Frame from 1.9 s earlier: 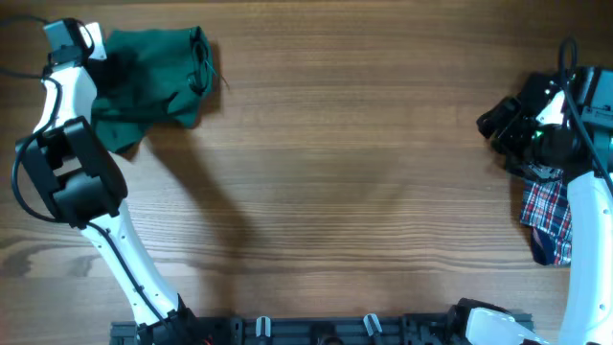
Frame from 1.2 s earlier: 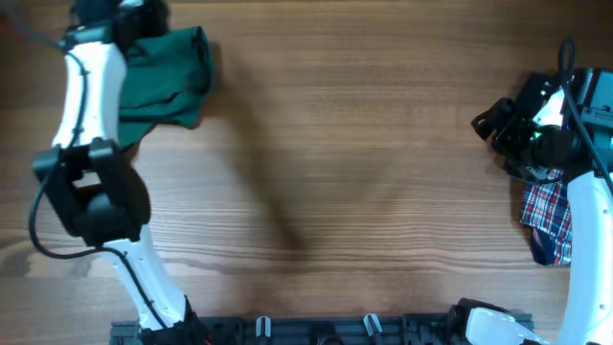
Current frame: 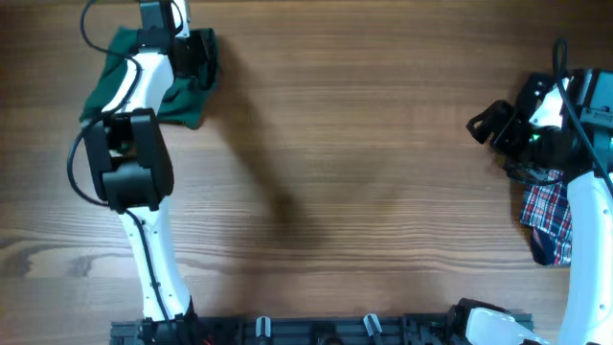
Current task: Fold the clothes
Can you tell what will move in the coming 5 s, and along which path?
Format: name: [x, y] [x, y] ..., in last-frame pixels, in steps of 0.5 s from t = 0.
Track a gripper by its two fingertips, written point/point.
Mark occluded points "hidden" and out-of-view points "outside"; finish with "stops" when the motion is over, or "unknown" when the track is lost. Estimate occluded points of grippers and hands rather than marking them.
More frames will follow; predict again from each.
robot's left gripper: [201, 47]/[206, 46] [191, 64]/[195, 63] [204, 111]/[204, 111] [182, 66]/[182, 66] [126, 117]/[126, 117] [118, 149]/[118, 149] [110, 151]/[110, 151] [126, 135]/[126, 135] [141, 122]/[141, 122] [126, 76]/[126, 76] [137, 100]/[137, 100]

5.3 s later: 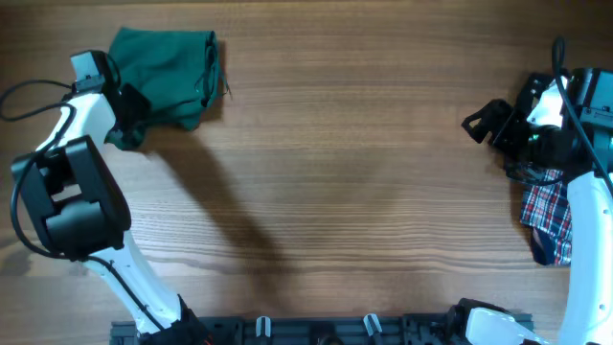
robot's left gripper: [140, 115]/[140, 115] [107, 44]/[108, 43] [130, 56]/[130, 56] [131, 66]/[132, 65] [111, 47]/[122, 40] [64, 10]/outside [57, 35]/[109, 7] stops
robot's right gripper: [466, 123]/[502, 151] [466, 120]/[502, 149] [465, 124]/[501, 153] [465, 125]/[500, 155] [465, 126]/[499, 156] [470, 113]/[507, 144] [485, 128]/[530, 153] [482, 160]/[520, 196] [486, 146]/[533, 170] [444, 160]/[498, 143] [428, 179]/[478, 163]

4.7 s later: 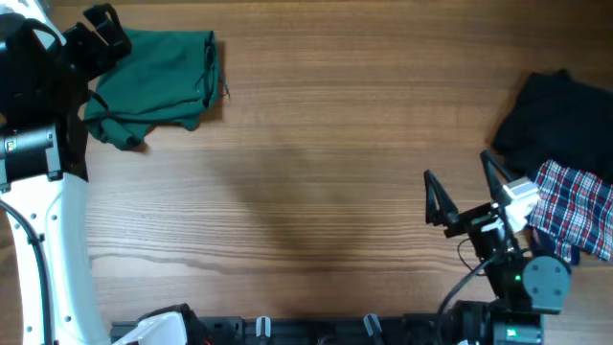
robot's left gripper: [59, 38]/[111, 10] [59, 38]/[111, 10] [59, 38]/[111, 10] [59, 38]/[111, 10] [81, 117]/[132, 92] [133, 175]/[180, 166] [146, 180]/[194, 177] [160, 183]/[207, 182] stops
robot's right gripper: [429, 172]/[480, 153] [441, 174]/[491, 165] [440, 176]/[485, 175] stops

